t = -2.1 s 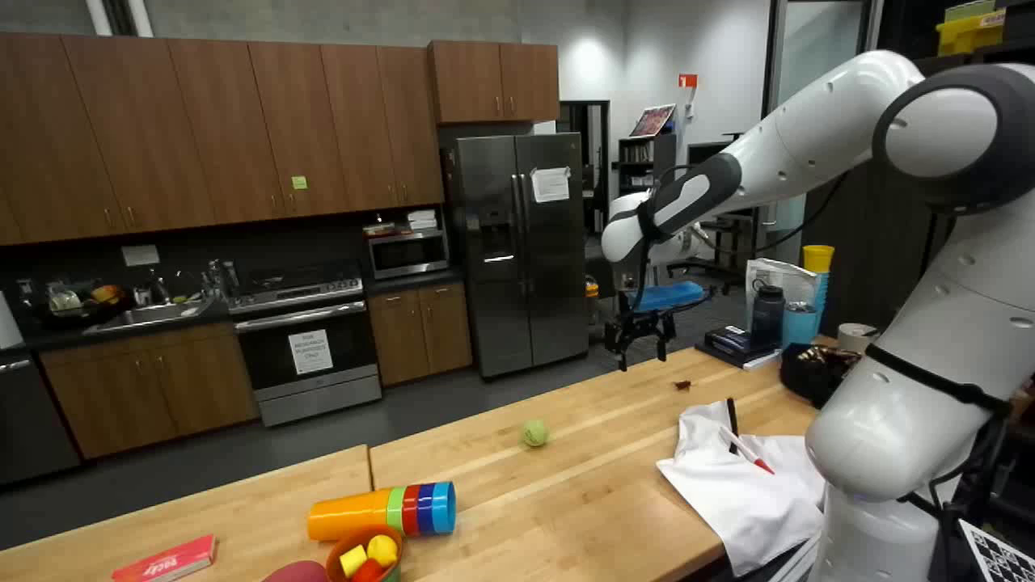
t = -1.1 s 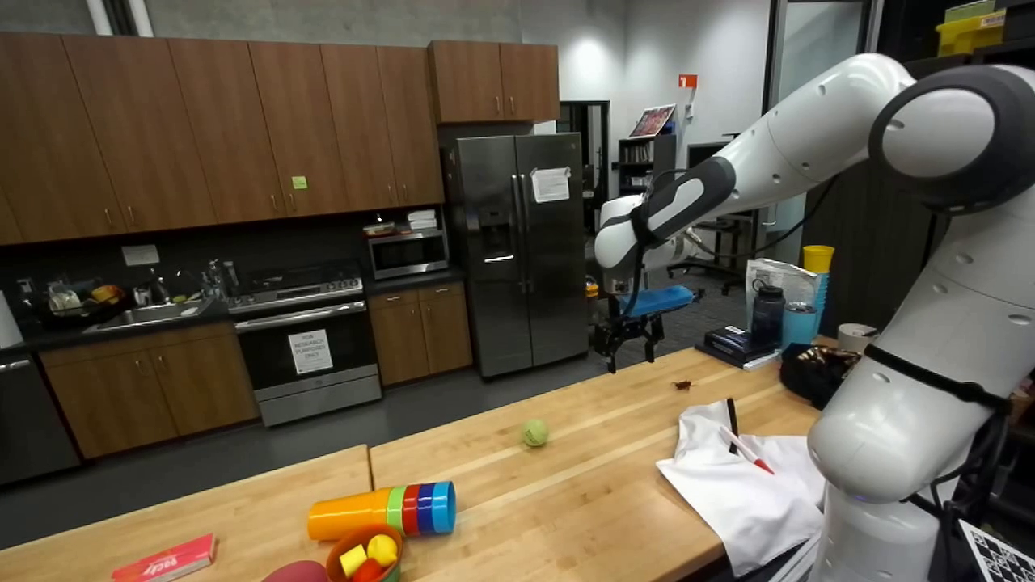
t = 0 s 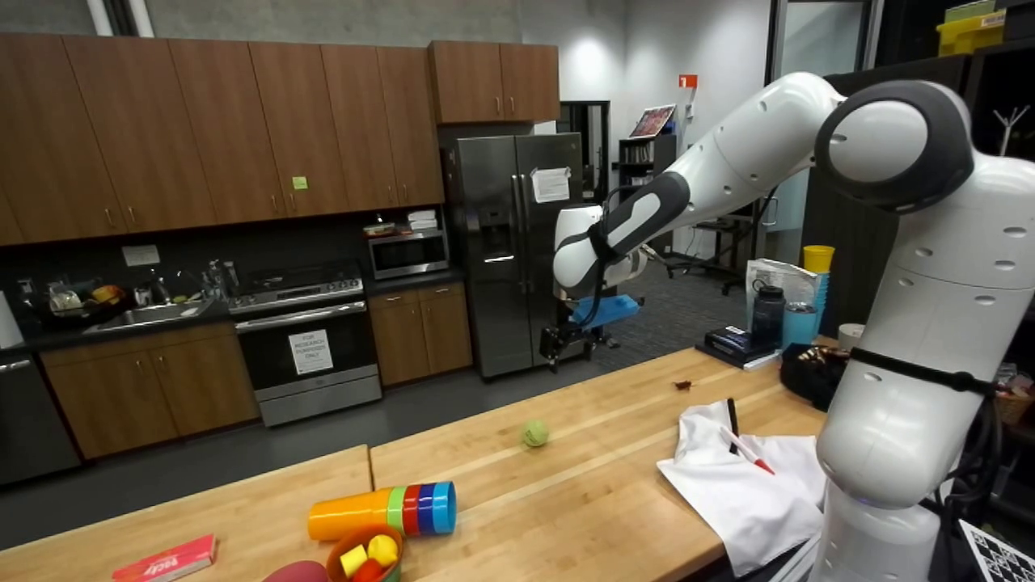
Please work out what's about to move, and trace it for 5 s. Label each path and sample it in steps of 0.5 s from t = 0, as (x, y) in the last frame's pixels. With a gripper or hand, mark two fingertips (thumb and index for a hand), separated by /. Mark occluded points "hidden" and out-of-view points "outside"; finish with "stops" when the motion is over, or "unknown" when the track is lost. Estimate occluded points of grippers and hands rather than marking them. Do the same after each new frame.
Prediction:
hand on the right: outside outside outside outside outside outside outside outside outside (24, 449)/(16, 459) (113, 414)/(107, 424)
gripper: (585, 361)/(555, 372) (585, 361)/(555, 372) (585, 361)/(555, 372) (584, 360)/(554, 373) (568, 350)/(539, 361) (539, 341)/(510, 350) (521, 330)/(491, 336) (516, 345)/(487, 351) (494, 332)/(463, 337) (488, 325)/(457, 333) (486, 328)/(452, 336)

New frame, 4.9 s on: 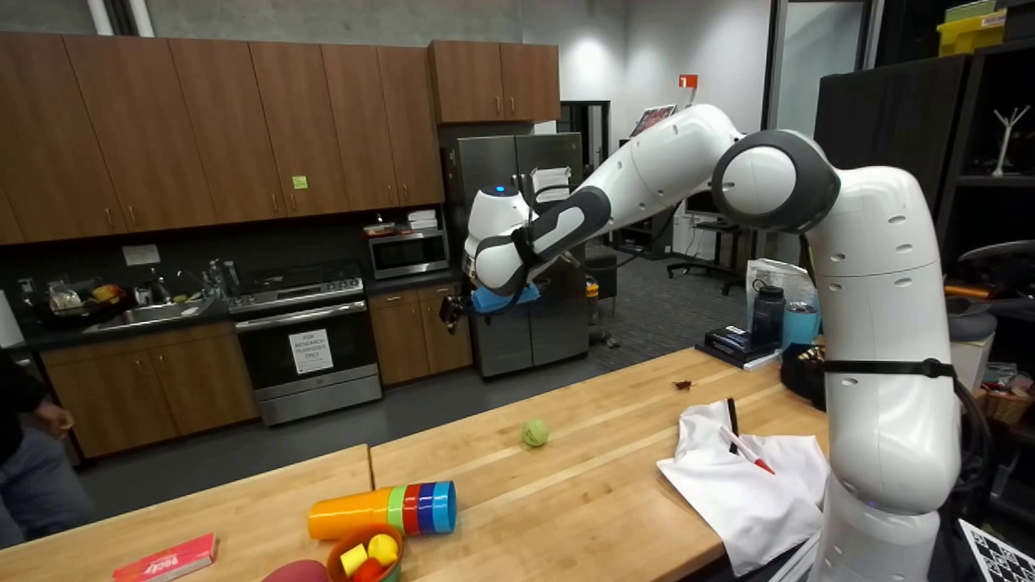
hand on the left: outside (159, 484)/(151, 494) (283, 446)/(275, 454) (306, 414)/(293, 426) (328, 383)/(311, 398) (348, 362)/(329, 379) (355, 384)/(346, 396) (361, 399)/(358, 407) stops
hand on the right: (70, 424)/(61, 433) (226, 390)/(226, 398) (320, 373)/(325, 380) (375, 365)/(380, 371) (430, 356)/(435, 361) (473, 350)/(477, 355) (467, 352)/(471, 357) stops
gripper: (486, 323)/(453, 332) (491, 343)/(457, 353) (479, 368)/(444, 379) (492, 371)/(458, 381) (510, 375)/(478, 383) (510, 394)/(478, 400) (507, 405)/(476, 412) (496, 389)/(460, 391) (481, 389)/(447, 389) (492, 390)/(466, 392) (490, 391)/(464, 392)

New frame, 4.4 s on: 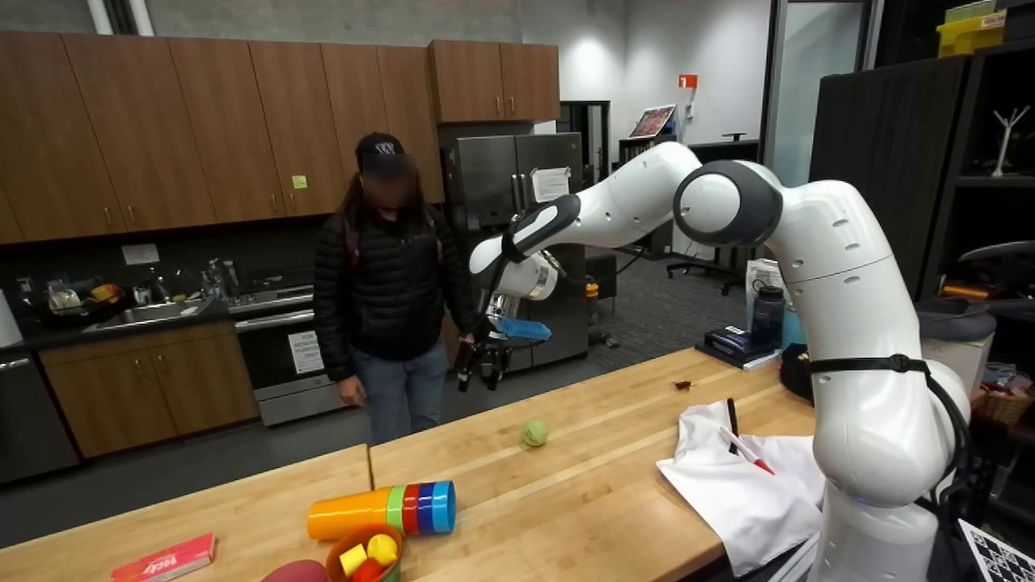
hand on the left: (364, 398)/(359, 406) (364, 397)/(360, 405) (365, 397)/(360, 405) (365, 396)/(361, 404) outside outside (618, 344)/(606, 352) outside (679, 294)/(673, 301) outside outside
gripper: (490, 391)/(464, 393) (490, 391)/(464, 393) (490, 391)/(464, 392) (492, 392)/(466, 395) (489, 397)/(464, 402) (495, 420)/(470, 428) (527, 419)/(504, 434) (533, 410)/(509, 428) (534, 413)/(513, 429) (525, 422)/(519, 427) (527, 428)/(527, 428)

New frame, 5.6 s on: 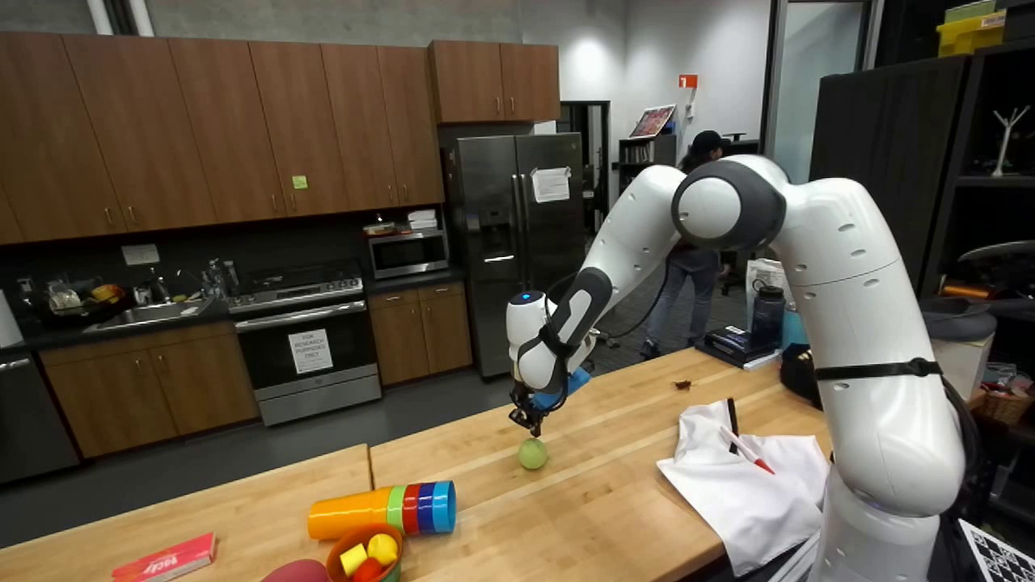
green tennis ball: (532, 454) (522, 460) (516, 464) (516, 464) (517, 464) (517, 464) (524, 460) (534, 442) (547, 418) (563, 396) (634, 399)
gripper: (536, 434)/(536, 435) (524, 422)/(523, 423) (508, 419)/(497, 425) (528, 426)/(505, 443) (514, 440)/(488, 462) (520, 441)/(498, 467) (525, 447)/(510, 467) (543, 440)/(528, 460) (547, 404)/(527, 418) (572, 389)/(547, 399) (645, 392)/(619, 401)

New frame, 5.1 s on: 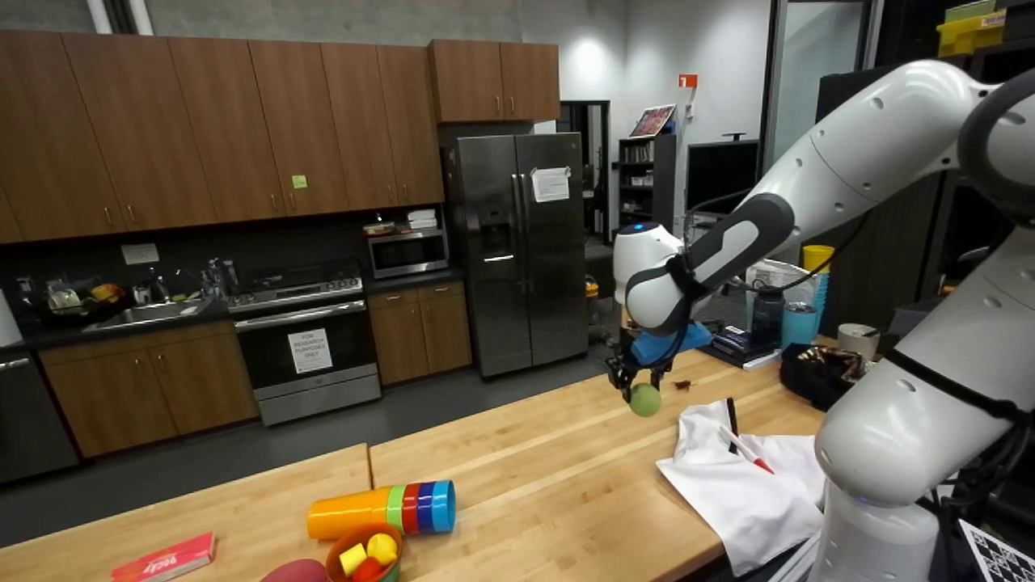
green tennis ball: (644, 399) (671, 408) (663, 438) (637, 455) (611, 462) (585, 463) (569, 473) (559, 484) (550, 495) (548, 507) (547, 508)
gripper: (653, 392)/(628, 401) (674, 398)/(657, 409) (660, 427)/(651, 442) (630, 446)/(627, 463) (611, 456)/(610, 475) (579, 448)/(572, 467) (564, 459)/(556, 478) (549, 461)/(541, 481) (544, 481)/(539, 503) (541, 492)/(537, 519) (538, 489)/(532, 525)

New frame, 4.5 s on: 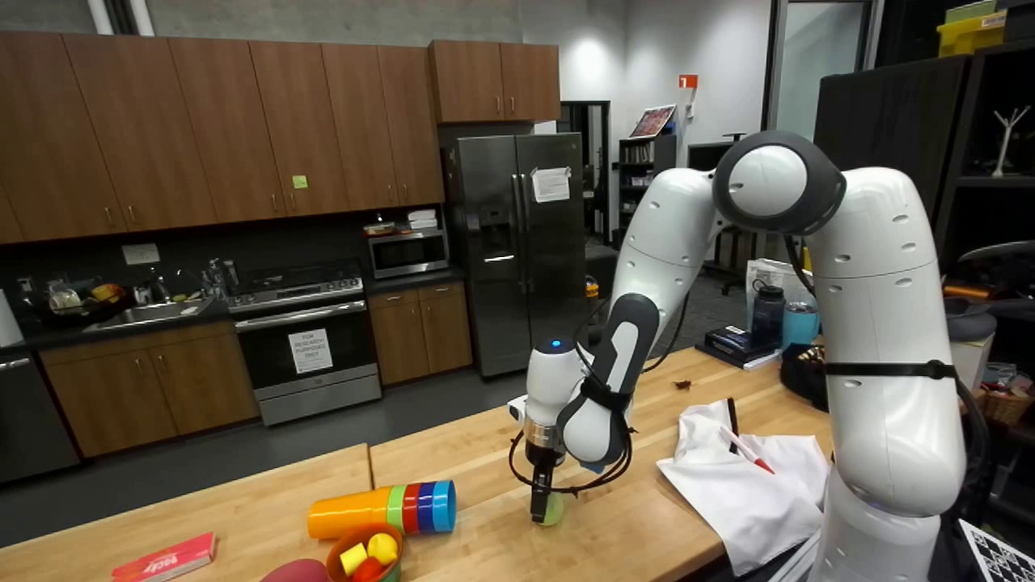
gripper: (541, 492)/(537, 520) (535, 488)/(530, 524) (496, 446)/(480, 477) (553, 375)/(532, 398) (632, 401)/(612, 425) (653, 415)/(634, 440) (652, 418)/(634, 443) (656, 427)/(635, 452) (672, 448)/(642, 469) stops

